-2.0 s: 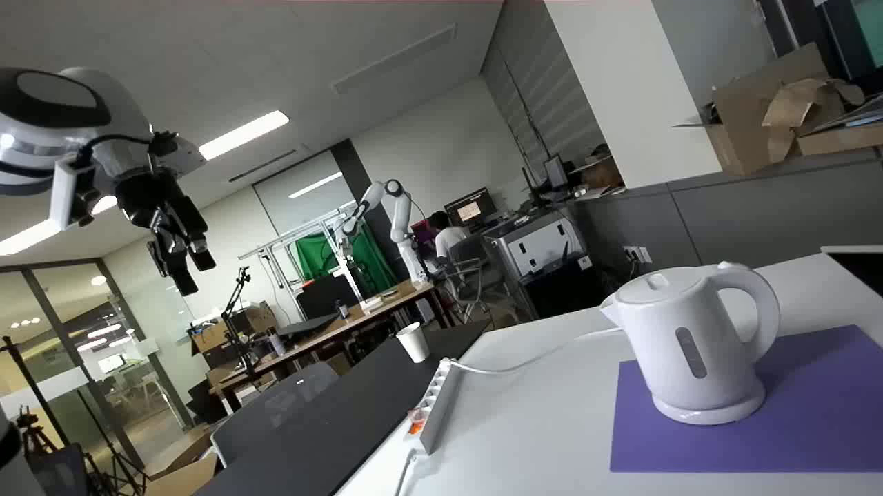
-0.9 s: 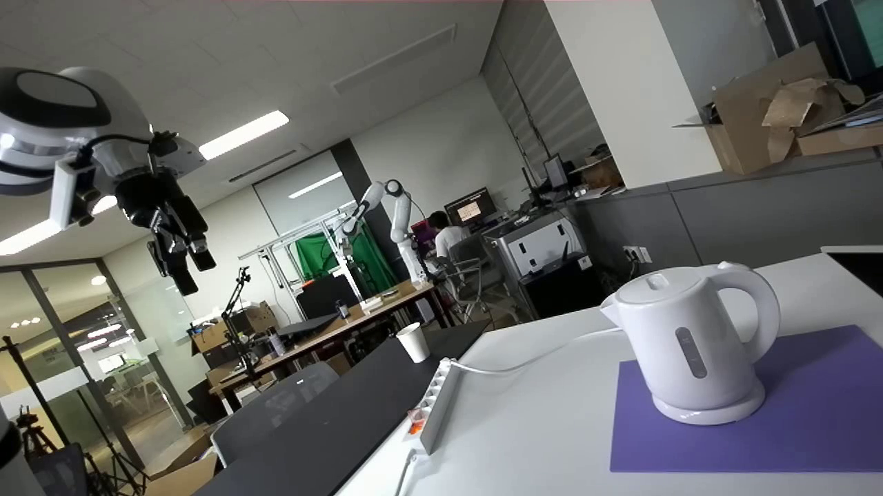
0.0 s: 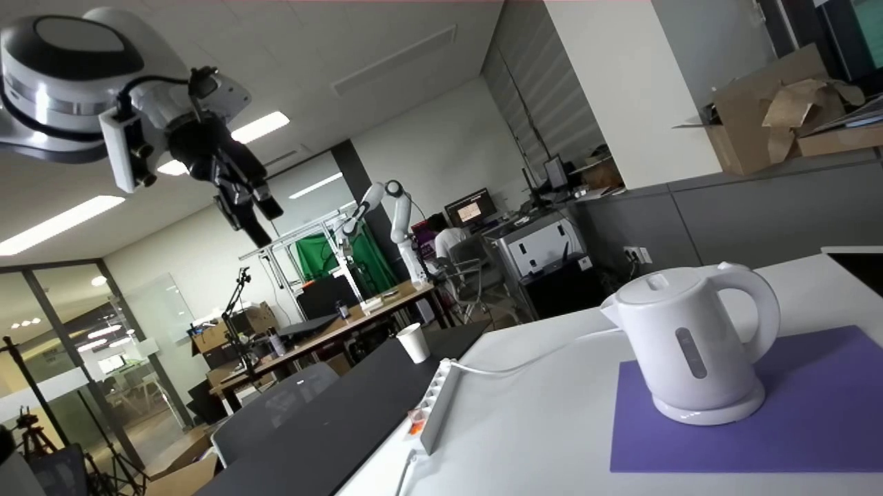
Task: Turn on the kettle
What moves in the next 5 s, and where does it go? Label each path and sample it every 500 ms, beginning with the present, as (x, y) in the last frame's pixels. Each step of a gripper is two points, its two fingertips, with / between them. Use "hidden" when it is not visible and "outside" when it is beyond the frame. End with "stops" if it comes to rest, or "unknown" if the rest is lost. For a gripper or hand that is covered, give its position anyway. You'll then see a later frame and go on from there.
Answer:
gripper: (276, 216)/(264, 243) (361, 183)/(350, 208) (371, 183)/(359, 207) (370, 184)/(358, 208) (370, 185)/(359, 209) (444, 115)/(422, 152) (553, 37)/(526, 70) (612, 34)/(602, 38) (678, 6)/(677, 6) (716, 49)/(715, 49) (715, 44)/(715, 44)

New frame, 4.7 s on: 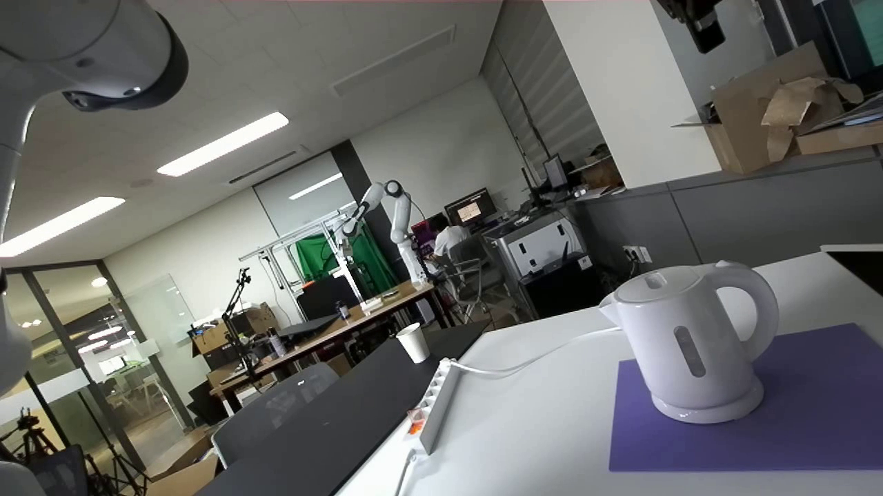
gripper: (715, 45)/(715, 45) (715, 44)/(715, 44) (715, 44)/(715, 44) (727, 58)/(726, 58) (749, 116)/(748, 116) (751, 172)/(751, 171) (742, 208)/(742, 208) (731, 232)/(731, 231) (734, 250)/(733, 249) (732, 258)/(732, 257) (727, 261)/(727, 261)

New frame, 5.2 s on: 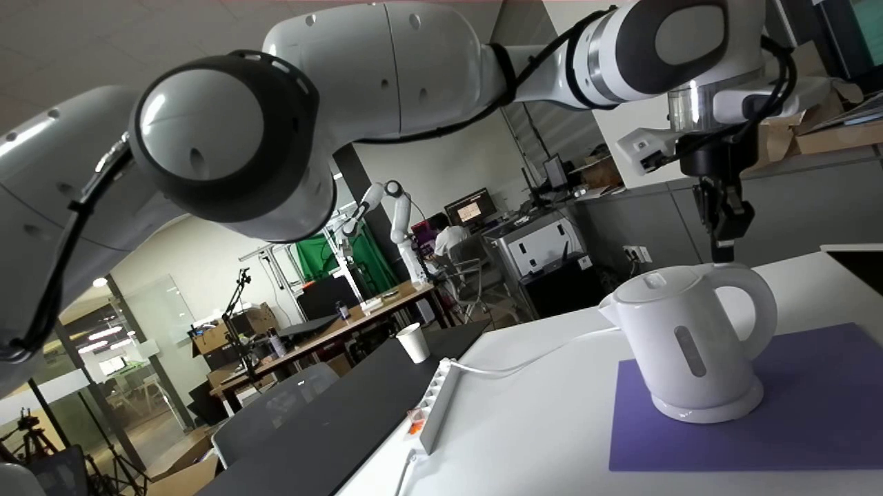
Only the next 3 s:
gripper: (725, 262)/(725, 261) (711, 271)/(710, 271) (714, 243)/(714, 243) (712, 195)/(712, 195) (696, 201)/(695, 201) (697, 202)/(680, 200) (702, 197)/(673, 194)

